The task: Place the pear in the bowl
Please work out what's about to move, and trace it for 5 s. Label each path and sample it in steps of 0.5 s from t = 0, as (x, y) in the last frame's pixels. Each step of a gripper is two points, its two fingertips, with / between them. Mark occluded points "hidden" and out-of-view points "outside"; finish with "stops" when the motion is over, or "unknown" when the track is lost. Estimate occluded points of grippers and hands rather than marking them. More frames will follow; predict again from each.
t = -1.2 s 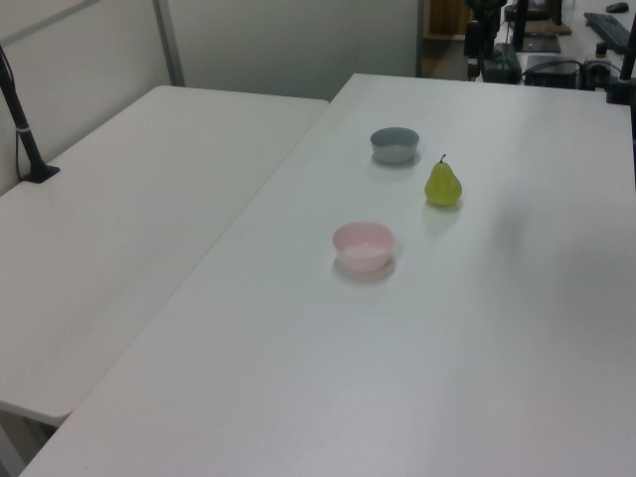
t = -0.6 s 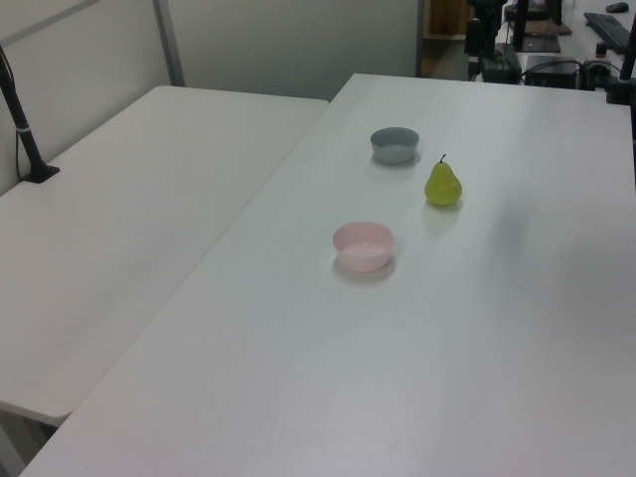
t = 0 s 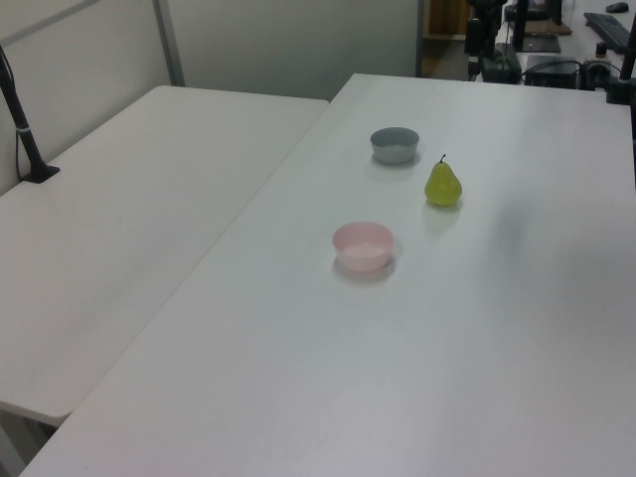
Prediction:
green pear: (443, 186) (443, 186) (443, 186) (443, 186) (444, 185) (445, 169) (448, 131) (443, 120) (407, 152) (377, 190) (364, 224)
gripper: (488, 58)/(475, 74) (475, 67)/(462, 85) (444, 110)/(435, 130) (437, 159)/(433, 182) (444, 174)/(445, 198) (446, 175)/(447, 195) (454, 118)/(453, 136) (449, 114)/(445, 130) (407, 151)/(396, 167) (381, 190)/(369, 209) (378, 218)/(366, 240)

